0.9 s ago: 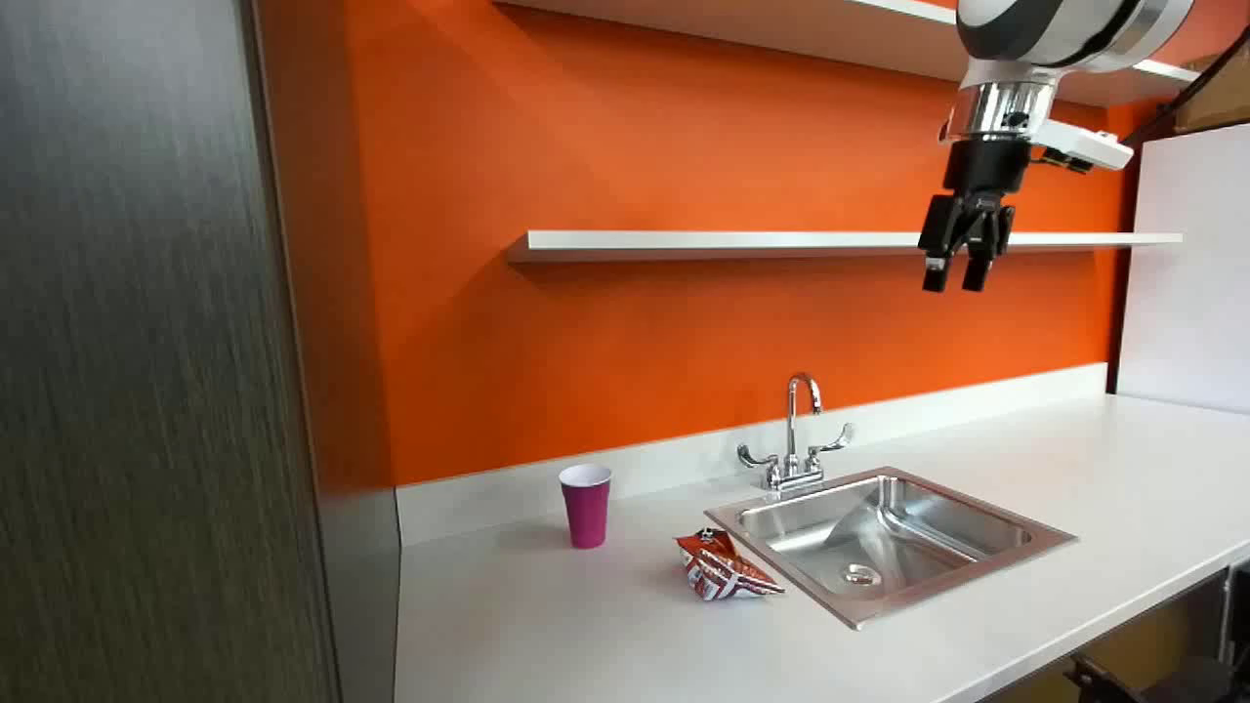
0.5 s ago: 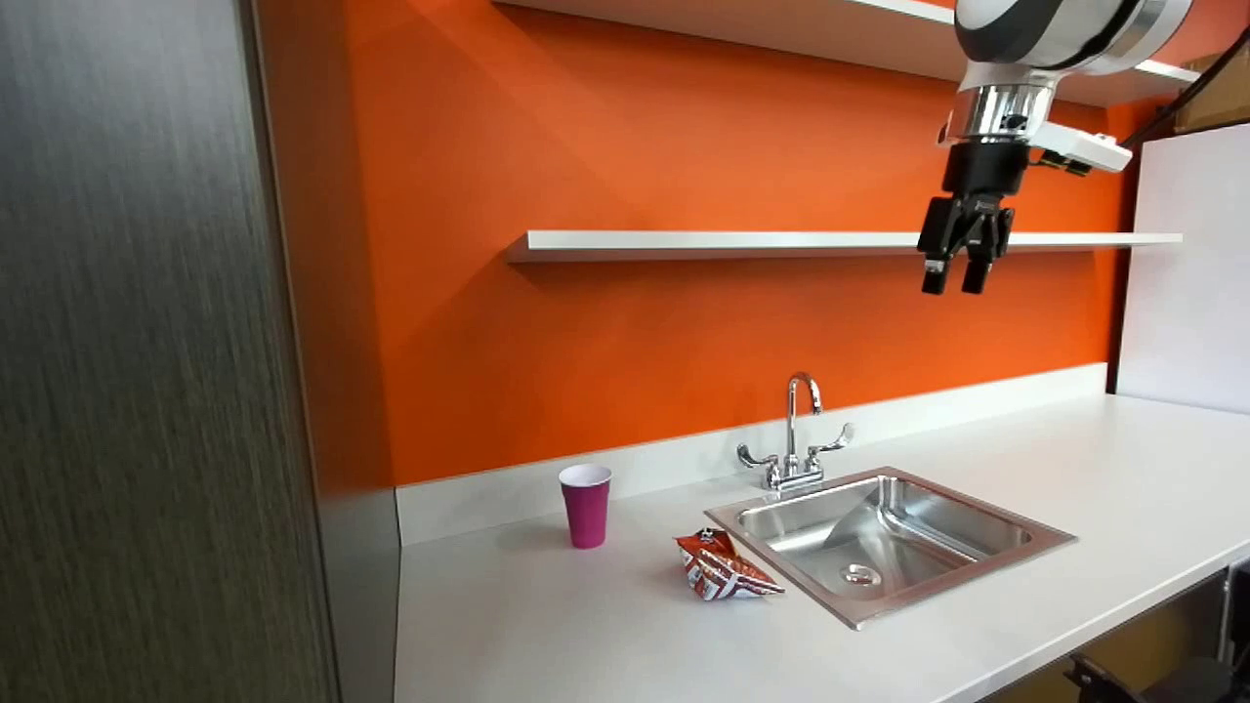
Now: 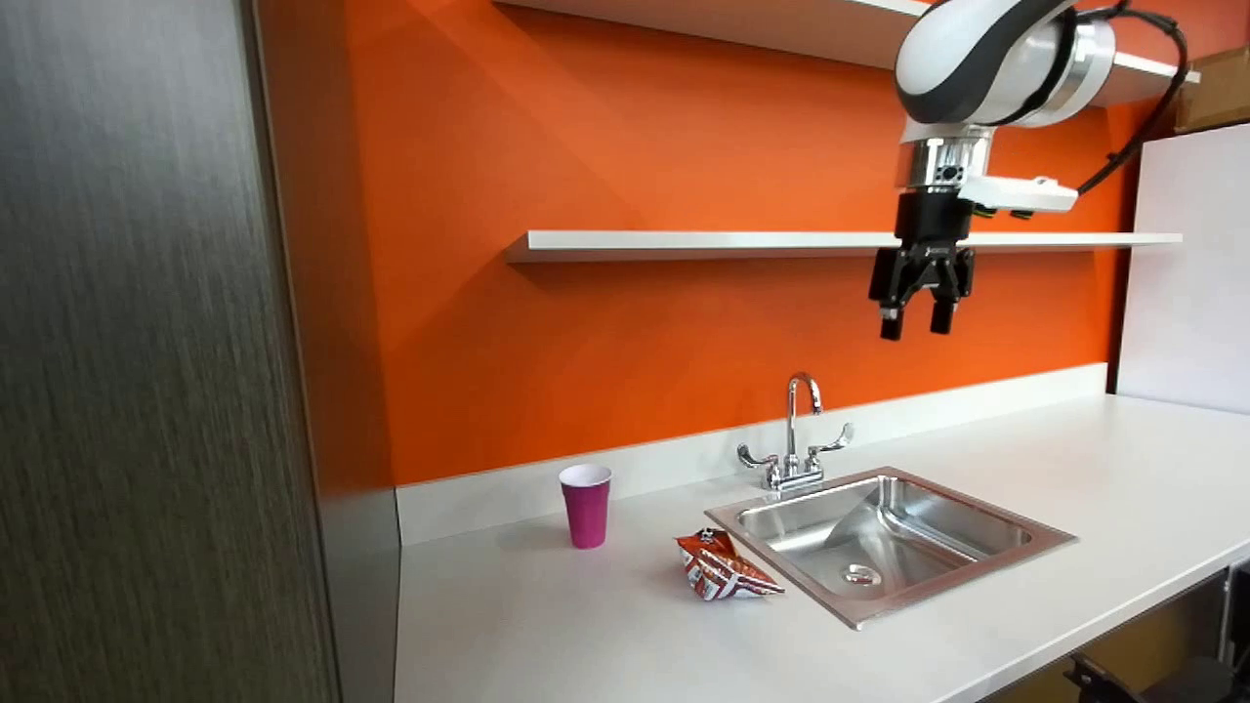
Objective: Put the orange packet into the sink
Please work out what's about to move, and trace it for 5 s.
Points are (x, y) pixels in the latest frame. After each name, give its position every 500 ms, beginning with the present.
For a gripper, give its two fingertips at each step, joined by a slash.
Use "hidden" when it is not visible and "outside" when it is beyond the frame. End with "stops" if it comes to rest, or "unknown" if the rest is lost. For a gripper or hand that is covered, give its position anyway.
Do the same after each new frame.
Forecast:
gripper: (937, 331)/(895, 338) (885, 390)/(837, 401) (838, 438)/(787, 446) (802, 469)/(752, 477) (781, 499)/(732, 509) (769, 522)/(720, 534) (763, 537)/(715, 549) (758, 537)/(709, 548) (766, 534)/(718, 545) (768, 536)/(720, 548) (752, 548)/(730, 553)

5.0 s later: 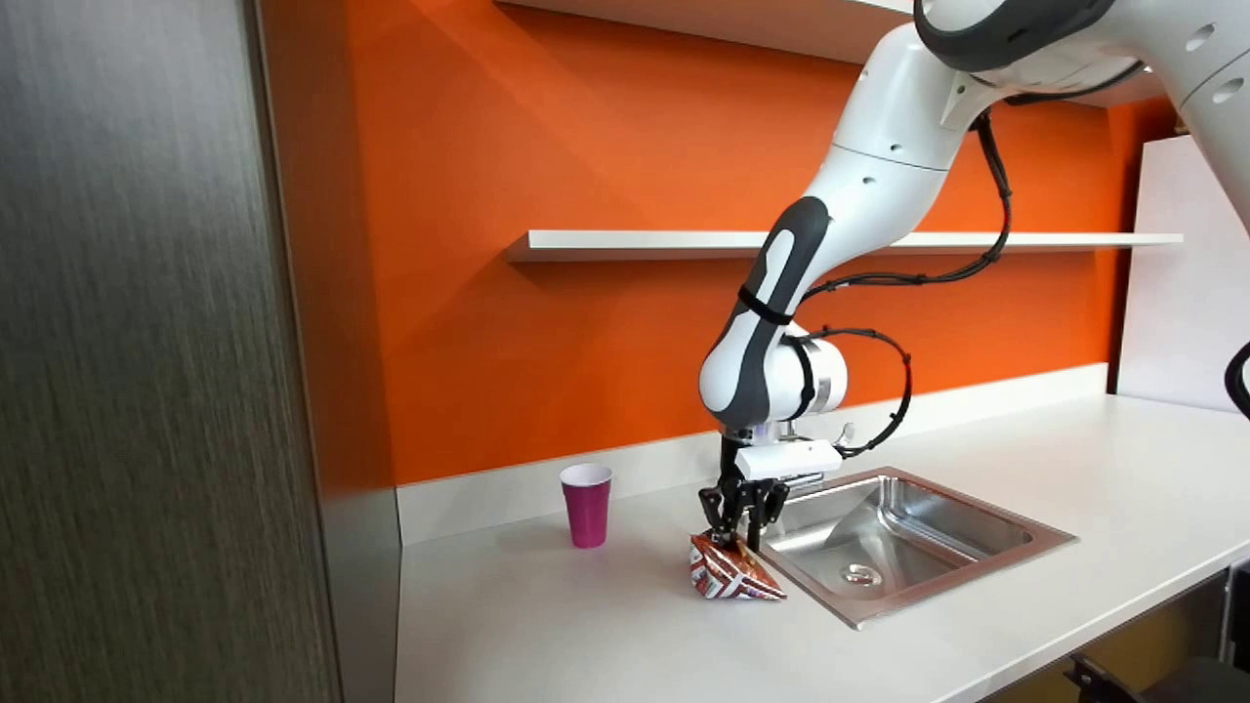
orange snack packet: (730, 568) (732, 565) (734, 541) (770, 488) (830, 468) (878, 483) (896, 518) (904, 550) (902, 570) (899, 580) (898, 582)
gripper: (752, 548)/(730, 553) (741, 556)/(740, 556) (744, 528)/(743, 528) (769, 467)/(769, 467) (843, 452)/(843, 452) (894, 469)/(893, 469) (909, 505)/(908, 505) (914, 539)/(914, 539) (916, 565)/(915, 565) (929, 563)/(904, 571) (922, 526)/(877, 540)

